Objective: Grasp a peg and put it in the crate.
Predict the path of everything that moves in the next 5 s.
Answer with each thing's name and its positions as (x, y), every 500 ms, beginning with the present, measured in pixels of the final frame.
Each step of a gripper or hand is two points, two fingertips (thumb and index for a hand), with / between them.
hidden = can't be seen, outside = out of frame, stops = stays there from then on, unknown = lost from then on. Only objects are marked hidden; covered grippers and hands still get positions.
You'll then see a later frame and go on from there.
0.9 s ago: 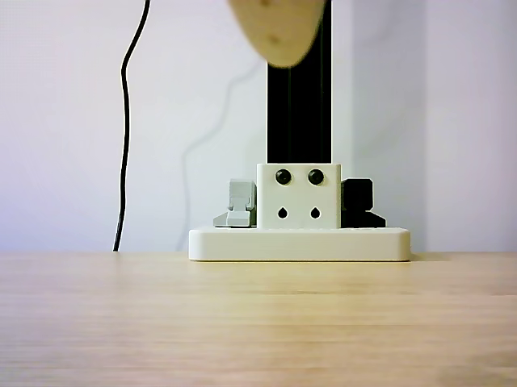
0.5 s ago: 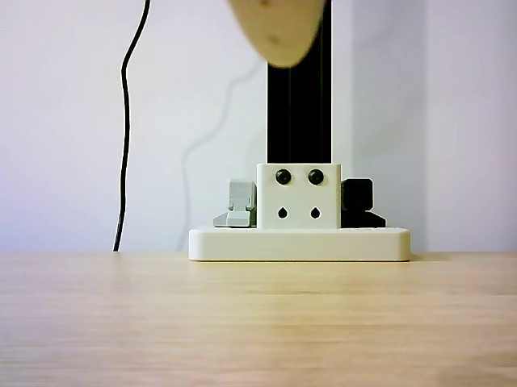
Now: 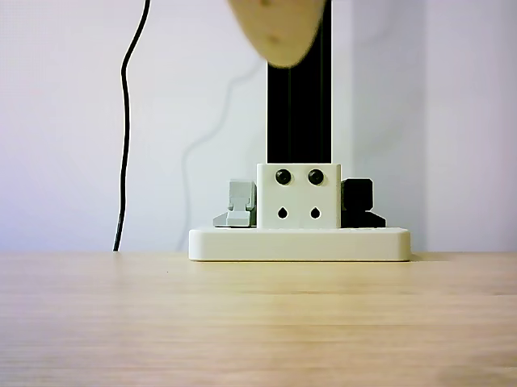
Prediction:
blue peg: hidden hidden (4, 320) hidden hidden (439, 317) (298, 313) (267, 312) (272, 312) (279, 312) (288, 312)
white robot gripper: (281, 61)/(284, 66) (292, 114)/(298, 123) (302, 168)/(311, 181) (296, 121)/(318, 137) (292, 53)/(319, 69) (298, 88)/(325, 101) (300, 145)/(329, 156) (268, 206)/(330, 219) (227, 268)/(330, 285) (214, 307)/(329, 325) (244, 311)/(328, 326)
human hand on the right: outside outside outside outside (182, 228)/(213, 218) (68, 222)/(100, 211) outside outside outside outside outside

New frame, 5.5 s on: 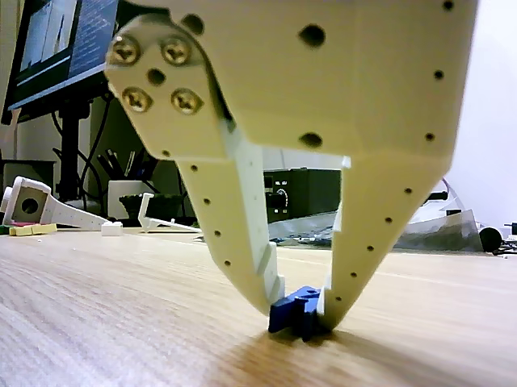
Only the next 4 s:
blue peg: (297, 313) (299, 153) (298, 34) (299, 54) (298, 113) (293, 145) (290, 235) hidden hidden
white robot gripper: (274, 316)/(326, 327) (274, 158)/(328, 172) (274, 39)/(328, 53) (275, 62)/(327, 76) (277, 119)/(323, 132) (271, 133)/(322, 146) (268, 131)/(322, 145) (291, 62)/(318, 83) (295, 21)/(301, 30)

